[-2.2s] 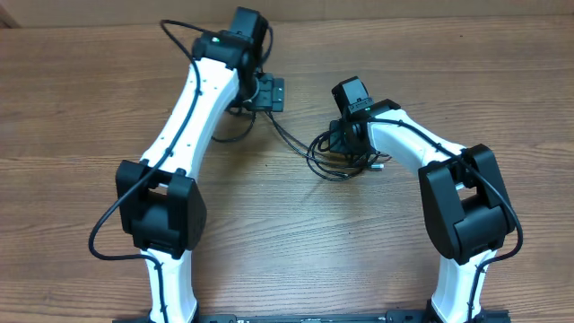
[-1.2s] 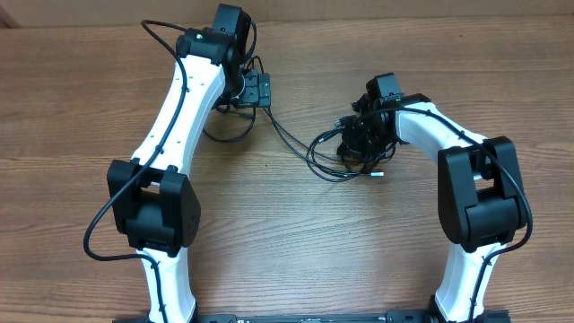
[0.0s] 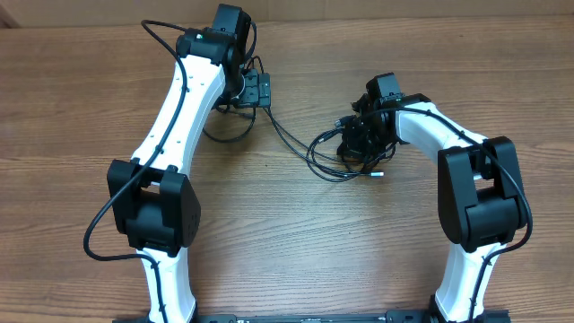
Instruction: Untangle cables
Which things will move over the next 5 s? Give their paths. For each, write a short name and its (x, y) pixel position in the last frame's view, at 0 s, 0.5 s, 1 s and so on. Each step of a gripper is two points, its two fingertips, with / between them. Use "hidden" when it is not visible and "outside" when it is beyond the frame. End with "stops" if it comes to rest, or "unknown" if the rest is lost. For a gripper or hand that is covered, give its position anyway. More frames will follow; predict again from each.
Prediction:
black cable with slim silver plugs: (307, 136) (309, 131) (311, 125) (314, 115) (317, 103) stops
long coiled black USB cable: (309, 144) (312, 138) (314, 133) (318, 122) (323, 108) stops
robot's left gripper: (219, 105)/(262, 101) (219, 105)/(262, 101) (219, 105)/(262, 101) (219, 105)/(262, 101) (219, 105)/(262, 101) (219, 105)/(262, 101) (219, 105)/(262, 101) (219, 105)/(262, 101) (223, 91)/(265, 85) (225, 94)/(264, 86) (229, 96)/(260, 89)
robot's right gripper: (341, 154)/(341, 154) (335, 150)/(335, 150) (333, 124)/(333, 124) (374, 94)/(374, 94) (382, 59)/(380, 71) (350, 80)/(359, 111) (354, 111)/(374, 141) (375, 127)/(400, 156) (361, 126)/(389, 154) (373, 142)/(375, 145) (363, 154)/(364, 155)

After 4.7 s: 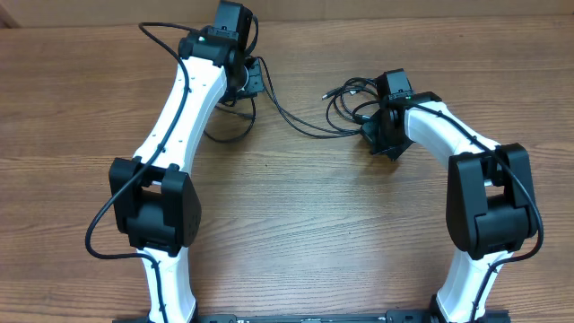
black cable with slim silver plugs: (317, 104) (317, 104) (317, 104) (317, 104) (315, 108) (298, 114) (300, 117) (301, 118) (305, 118) (309, 118) (310, 117)
long coiled black USB cable: (322, 108) (322, 108) (322, 108) (322, 108) (319, 110) (302, 123) stops
robot's left gripper: (242, 91)/(249, 90) (211, 96)/(245, 86) (166, 110)/(204, 92) (166, 110)/(204, 92) (166, 110)/(204, 92) (166, 110)/(204, 92) (166, 110)/(204, 92) (166, 108)/(204, 90) (212, 119)/(243, 110) (258, 132)/(290, 123) (302, 145)/(325, 130)
robot's right gripper: (373, 145)/(373, 145) (343, 127)/(352, 135) (284, 118)/(309, 117) (277, 125)/(300, 119) (281, 137)/(281, 137) (282, 113)/(282, 113) (320, 121)/(320, 121) (330, 117)/(330, 117) (339, 117)/(339, 117) (359, 120)/(359, 120) (363, 120)/(363, 120)

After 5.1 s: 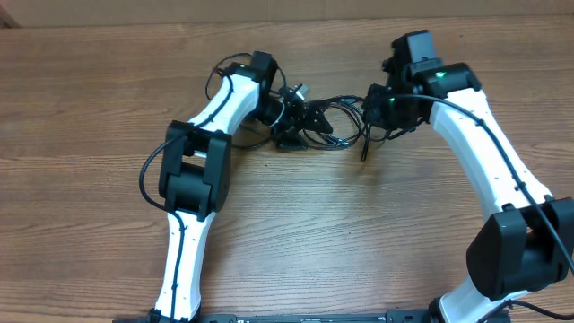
black cable with slim silver plugs: (310, 117) (310, 117) (308, 117) (299, 119) (297, 119) (297, 120) (300, 118) (307, 115) (316, 113) (343, 108) (417, 104)
long coiled black USB cable: (302, 125) (302, 125) (300, 126) (289, 135) (286, 138) (286, 141) (287, 142) (289, 143) (291, 144) (291, 145) (296, 147)
robot's left gripper: (310, 145)/(333, 130) (314, 138)/(334, 130) (310, 144)/(318, 142) (267, 155)/(274, 155) (260, 155)/(269, 155) (262, 154)/(262, 154) stops
robot's right gripper: (367, 118)/(367, 118) (363, 118)/(363, 118) (362, 119)/(362, 119) (362, 119)/(362, 119) (362, 119)/(362, 119) (362, 119)/(362, 119) (367, 113)/(367, 113) (378, 104)/(378, 104) (394, 89)/(394, 89) (422, 93)/(422, 93) (542, 7)/(542, 7)

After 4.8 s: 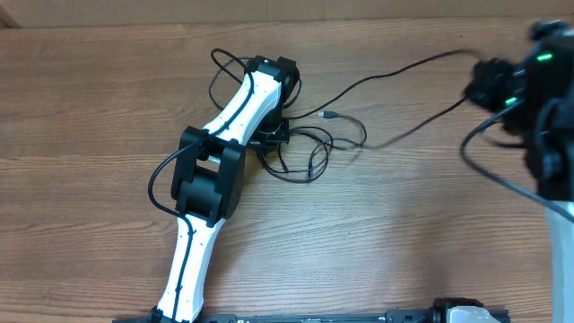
black cable with slim silver plugs: (370, 104) (487, 104) (546, 109) (520, 86) (523, 104) (528, 143) (526, 158) (524, 165) (502, 127) (502, 133) (500, 139)
long coiled black USB cable: (291, 145) (302, 149) (309, 152) (309, 153) (309, 153) (309, 153) (309, 153) (305, 153) stops
robot's left gripper: (261, 154)/(262, 154) (261, 154)/(262, 154) (260, 154)/(262, 154) (260, 154)/(261, 154) (260, 154)/(261, 154) (260, 154)/(261, 154) (261, 154)/(261, 154) (253, 154)/(262, 154) (245, 152)/(266, 153) stops
robot's right gripper: (489, 61)/(489, 61) outside outside outside outside outside outside outside (512, 143)/(542, 178) (523, 154)/(550, 192) (502, 147)/(525, 185)

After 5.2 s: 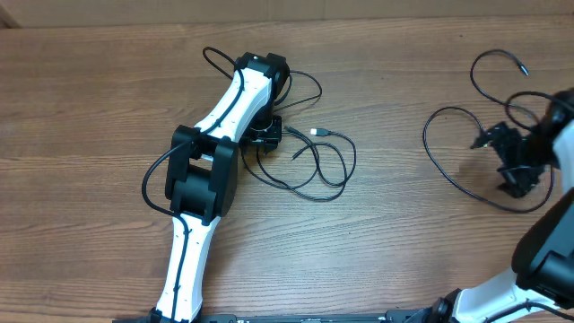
robot's left gripper: (249, 152)/(266, 153) (248, 152)/(266, 153) (250, 153)/(266, 153) (248, 152)/(266, 153) (257, 144)/(268, 144) (254, 120)/(255, 120) (253, 115)/(260, 113) (261, 115)/(265, 115) stops
robot's right gripper: (472, 148)/(498, 183) (386, 161)/(411, 176) (389, 168)/(389, 168) (389, 168)/(389, 168) (390, 167)/(390, 167) (363, 146)/(363, 146) (343, 152)/(343, 153) (347, 158)/(347, 159) (344, 152)/(347, 155) stops

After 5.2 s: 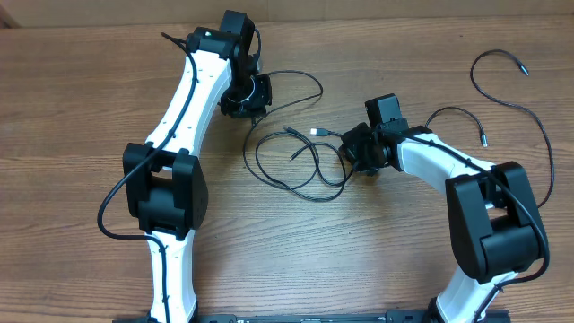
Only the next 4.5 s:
long coiled black USB cable: (301, 152) (299, 153) (298, 153) (284, 153) (273, 154) (273, 154) (273, 155) (274, 159) (274, 166) (271, 147)
robot's left gripper: (260, 115)/(266, 113) (256, 121)/(274, 118) (252, 134)/(252, 134) (209, 143)/(210, 143) (200, 143)/(204, 142) (204, 142)/(209, 140) (208, 139)/(213, 138) (209, 139)/(214, 138) (212, 140)/(217, 138) (208, 150)/(208, 150)
robot's right gripper: (342, 151)/(345, 155) (320, 145)/(333, 156) (318, 144)/(334, 156) (303, 156)/(318, 164) (247, 174)/(270, 172) (260, 186)/(268, 185) (257, 190)/(270, 188) (257, 197)/(264, 196) (261, 200)/(261, 200) (249, 160)/(249, 160)

